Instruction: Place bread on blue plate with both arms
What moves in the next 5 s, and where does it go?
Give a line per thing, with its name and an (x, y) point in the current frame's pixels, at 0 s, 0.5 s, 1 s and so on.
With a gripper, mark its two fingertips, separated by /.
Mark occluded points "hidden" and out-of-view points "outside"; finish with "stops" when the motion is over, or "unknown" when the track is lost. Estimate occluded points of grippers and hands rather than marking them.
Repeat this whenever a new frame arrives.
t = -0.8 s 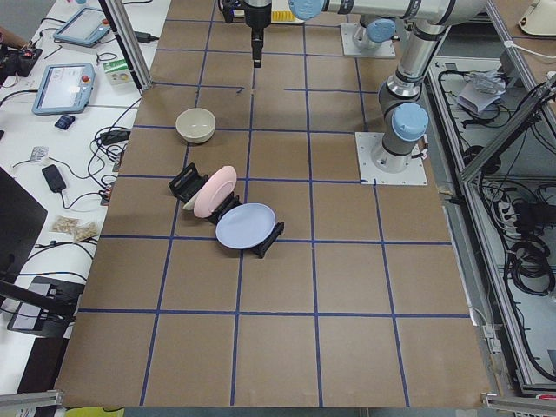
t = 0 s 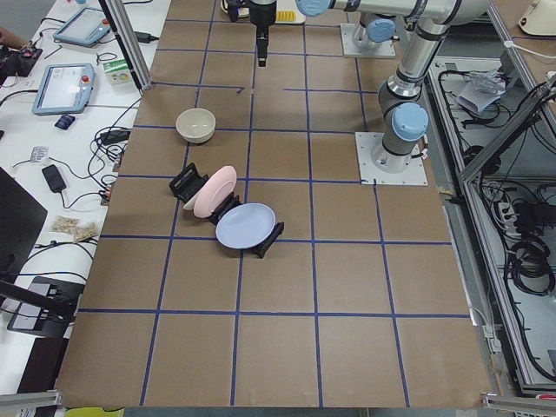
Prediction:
blue plate: (246, 226) (246, 226) (246, 226) (246, 226) (246, 226) (246, 226) (251, 219) (264, 204) (276, 189) (276, 145) (270, 113)
yellow ridged bread: (281, 16) (281, 16) (281, 16) (281, 16) (281, 16) (281, 16) (280, 14) (279, 9) (278, 5) hidden hidden
right gripper: (262, 67)/(262, 63) (264, 123)/(262, 118) (265, 179)/(262, 174) (267, 234)/(262, 229) (266, 240)/(262, 236) (265, 243)/(262, 239) (270, 237)/(267, 234) (280, 221)/(278, 217) (291, 205)/(288, 201) (292, 160)/(289, 157) (285, 126)/(283, 124)

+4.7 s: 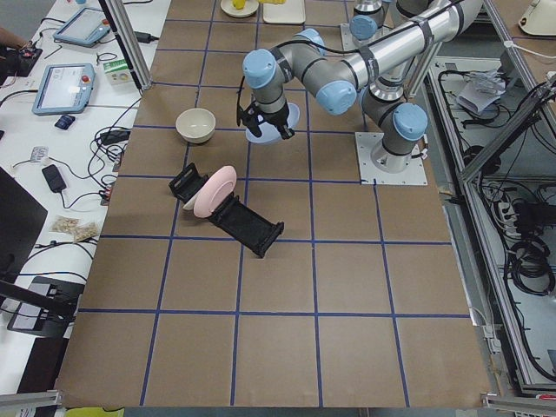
blue plate: (272, 123) (268, 104) (263, 84) (266, 82) stops
yellow ridged bread: hidden hidden (266, 14) (262, 24) (260, 44) (260, 62) (266, 74) (270, 83) stops
right gripper: (288, 137)/(286, 135) (283, 117)/(281, 114) (277, 96)/(276, 93) (275, 92)/(274, 89) (269, 91)/(268, 86) (264, 87)/(264, 82) (262, 79)/(262, 74) (261, 73)/(261, 68) (261, 70)/(261, 65) stops
left gripper: outside outside (264, 15)/(263, 10) (260, 25)/(260, 20) (258, 45)/(258, 40) (258, 63)/(258, 57) (264, 75)/(264, 69) (267, 79)/(267, 72) (265, 66)/(265, 60) (263, 53)/(263, 47) (262, 41)/(262, 35)

